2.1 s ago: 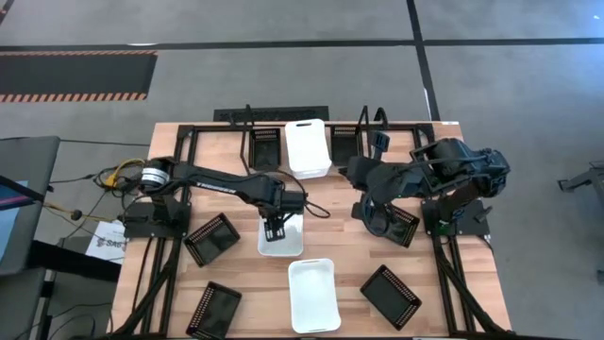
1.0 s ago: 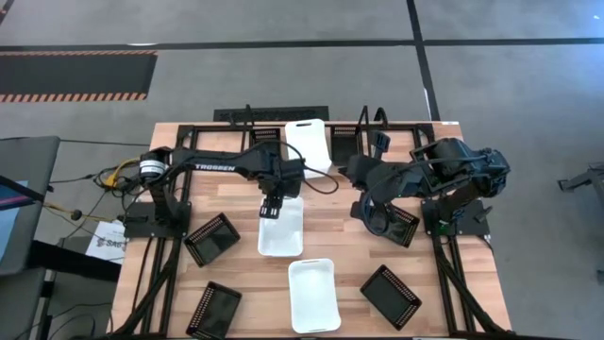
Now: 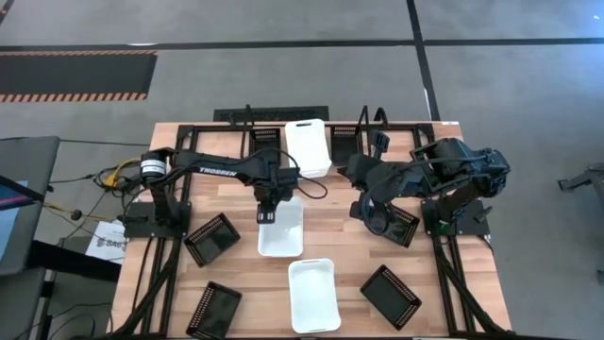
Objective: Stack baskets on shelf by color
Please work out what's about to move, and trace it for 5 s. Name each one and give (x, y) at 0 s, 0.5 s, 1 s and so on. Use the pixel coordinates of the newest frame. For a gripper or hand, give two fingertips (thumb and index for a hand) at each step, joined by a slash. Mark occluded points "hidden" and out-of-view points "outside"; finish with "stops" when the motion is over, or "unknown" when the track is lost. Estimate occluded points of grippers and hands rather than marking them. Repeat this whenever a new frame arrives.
white plastic basket: (280, 227) (281, 224) (291, 198) (300, 160) (311, 134) (307, 135) (303, 136) (301, 139) (302, 145) (302, 143) (304, 132)
robot's left gripper: (271, 201)/(270, 208) (270, 202)/(270, 202) (277, 139)/(277, 139) (278, 102)/(278, 102) (295, 105)/(295, 105) (286, 109)/(286, 109) (284, 111)/(284, 111) (286, 115)/(286, 115) (288, 120)/(288, 120) (291, 120)/(291, 122) (301, 92)/(303, 103)
robot's right gripper: (338, 173)/(338, 172) (339, 173)/(339, 172) (341, 168)/(341, 168) (346, 159)/(346, 159) (350, 159)/(350, 159) (353, 160)/(353, 160) (353, 160)/(353, 160) (353, 160)/(353, 160) (353, 160)/(353, 160) (353, 157)/(353, 156) (353, 152)/(353, 152)

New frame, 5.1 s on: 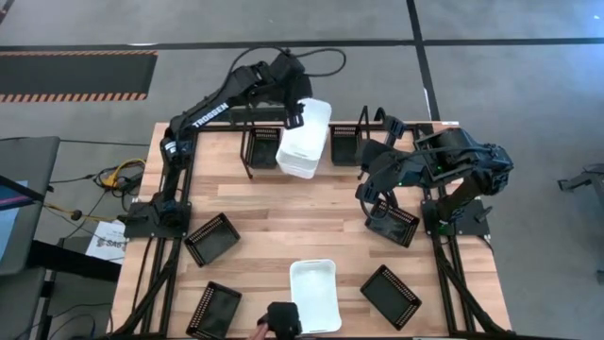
white plastic basket: (305, 130) (304, 134) (304, 134) (304, 134) (305, 134) (308, 134) (302, 139) (299, 141) (300, 138) (303, 138) (302, 146)
human hand: (262, 338)/(265, 325) outside outside (259, 321)/(269, 296) (258, 324)/(268, 302) (257, 329)/(267, 312) outside (232, 338)/(240, 331) (229, 336)/(236, 325) (231, 332)/(239, 317) (237, 329)/(246, 312)
robot's left gripper: (301, 93)/(303, 105) (291, 109)/(292, 113) (301, 92)/(302, 99) (298, 94)/(298, 103) (298, 96)/(298, 103) (299, 101)/(299, 101) (292, 102)/(292, 102) (290, 109)/(290, 109) (292, 105)/(292, 105) (297, 106)/(297, 106) (296, 117)/(296, 117)

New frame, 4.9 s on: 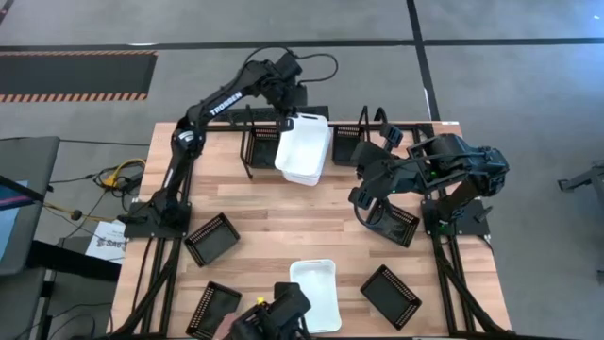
human hand: (236, 330)/(245, 313) (239, 329)/(248, 312) (249, 326)/(264, 306) outside outside outside outside outside outside outside outside
robot's left gripper: (297, 116)/(297, 116) (295, 122)/(295, 122) (296, 119)/(296, 121) (294, 108)/(295, 117) (266, 108)/(269, 119) (219, 137)/(221, 150) (209, 152)/(213, 164) (214, 164)/(219, 175) stops
robot's right gripper: (349, 159)/(349, 159) (349, 159)/(349, 159) (349, 159)/(349, 159) (349, 159)/(349, 159) (338, 163)/(338, 162) (273, 204)/(273, 204) (287, 208)/(287, 208) (280, 196)/(280, 196) (292, 203)/(292, 203) (296, 195)/(296, 195) (294, 179)/(294, 179)

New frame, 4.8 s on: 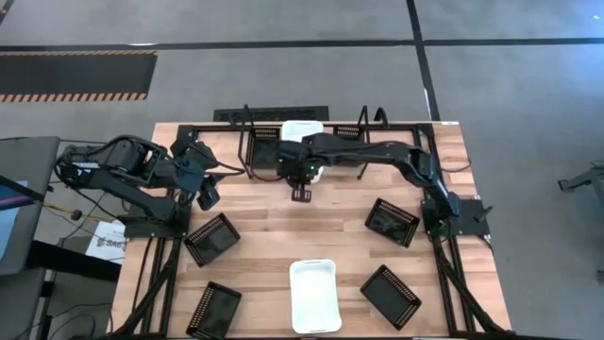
robot's left gripper: (218, 165)/(223, 175) (218, 164)/(224, 175) (221, 167)/(227, 176) (240, 205)/(244, 214) (218, 209)/(227, 214) (217, 219)/(225, 223) (212, 219)/(219, 225) (209, 224)/(216, 229) (216, 215)/(222, 221) (213, 213)/(218, 219) (219, 221)/(224, 227)
robot's right gripper: (295, 182)/(295, 182) (302, 179)/(302, 179) (333, 172)/(333, 172) (367, 156)/(367, 156) (370, 163)/(370, 163) (370, 163)/(370, 163) (370, 163)/(370, 163) (370, 163)/(370, 163) (368, 160)/(368, 160) stops

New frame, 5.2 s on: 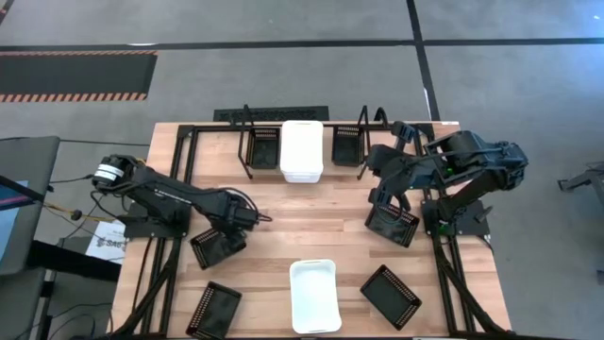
black perforated basket: (218, 245) (242, 235) (253, 164) (259, 151) (263, 141) (263, 144) (264, 146) (262, 141) (260, 137) (259, 134) (258, 133)
robot's left gripper: (223, 223)/(226, 227) (240, 212)/(240, 212) (235, 148)/(235, 148) (247, 128)/(247, 128) (249, 127)/(249, 127) (250, 132)/(250, 132) (250, 133)/(250, 133) (251, 132)/(253, 132) (255, 116)/(261, 117) (248, 121)/(254, 122) (251, 122)/(257, 124)

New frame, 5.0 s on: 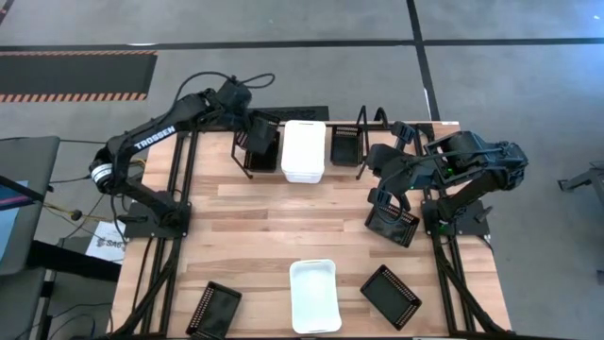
black perforated basket: (258, 133) (259, 134) (259, 136) (260, 137) (261, 138) (261, 142) (261, 143) (261, 143) (262, 144) stops
robot's left gripper: (251, 122)/(257, 124) (249, 152)/(252, 158) (251, 150)/(250, 157) (251, 152)/(250, 159) (258, 151)/(256, 158) (256, 142)/(254, 149) (255, 142)/(253, 148) (256, 144)/(254, 150) (255, 144)/(252, 151) (258, 151)/(258, 152) (271, 140)/(271, 140)
robot's right gripper: (363, 159)/(363, 159) (362, 159)/(362, 159) (360, 159)/(360, 159) (353, 165)/(353, 165) stops

